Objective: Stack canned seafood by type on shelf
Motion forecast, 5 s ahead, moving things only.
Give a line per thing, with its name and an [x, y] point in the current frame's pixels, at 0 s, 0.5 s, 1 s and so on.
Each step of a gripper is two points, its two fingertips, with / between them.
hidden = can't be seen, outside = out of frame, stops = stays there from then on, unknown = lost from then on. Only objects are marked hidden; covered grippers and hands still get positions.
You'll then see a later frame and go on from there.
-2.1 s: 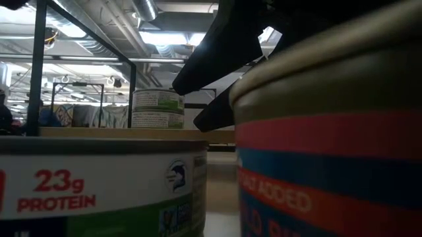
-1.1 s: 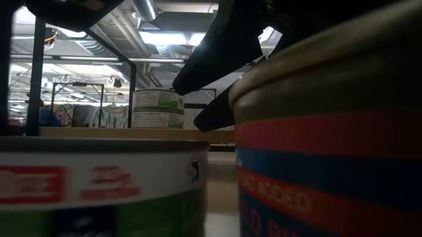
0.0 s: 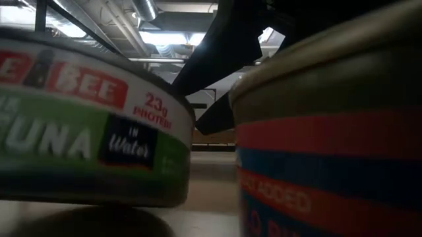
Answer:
green and white tuna can: [76, 122] [92, 113] [107, 170] [107, 182] [106, 184] [108, 184] [116, 181] [122, 176] [113, 155] [103, 134] [96, 116]
left gripper: outside [43, 32]/[82, 49] [82, 13]/[105, 36] [38, 45]/[70, 54] [6, 100]/[68, 103] [14, 145]/[74, 137] [45, 166]/[79, 156] [66, 155]/[82, 153] [62, 115]/[85, 122] [57, 75]/[87, 91] [56, 40]/[91, 63]
right gripper: [175, 92]/[199, 129] [177, 97]/[205, 142] [175, 111]/[218, 153] [175, 108]/[214, 151] [181, 118]/[217, 158] [181, 127]/[212, 162] [182, 129]/[211, 163] [179, 126]/[204, 158] [174, 111]/[203, 146] [169, 95]/[202, 134] [166, 84]/[202, 127]

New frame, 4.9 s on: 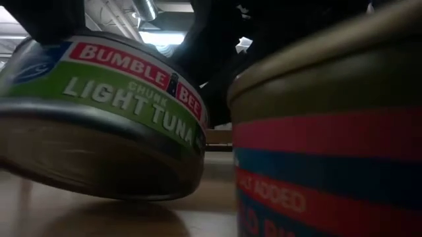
green and white tuna can: [96, 117] [100, 112] [103, 106] [83, 139] [57, 181] [46, 197] [46, 197] [46, 196] [20, 113] [15, 119] [17, 151]
red and blue striped salmon can: [341, 145] [341, 145] [341, 145] [304, 138] [259, 129] [241, 125] [241, 125] [241, 125] [223, 122] stops
left gripper: [54, 43]/[89, 66] [62, 24]/[101, 54] [71, 5]/[113, 42] outside outside outside outside outside outside outside outside
right gripper: [165, 82]/[201, 125] [171, 91]/[207, 134] [177, 100]/[213, 143] outside outside outside outside outside outside outside outside

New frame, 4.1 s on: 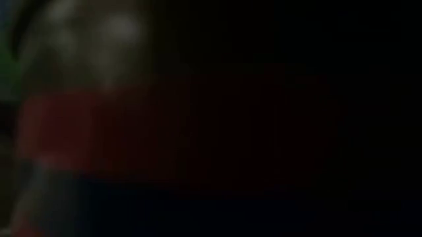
green and white tuna can: [13, 92] [15, 125] [18, 158] [20, 191] [66, 194] [62, 178] [58, 161] [56, 151] hidden hidden hidden
red and blue striped salmon can: [219, 121] [220, 121] [220, 121] [221, 121] [256, 126] [256, 126] [256, 126] [242, 124] [211, 118] stops

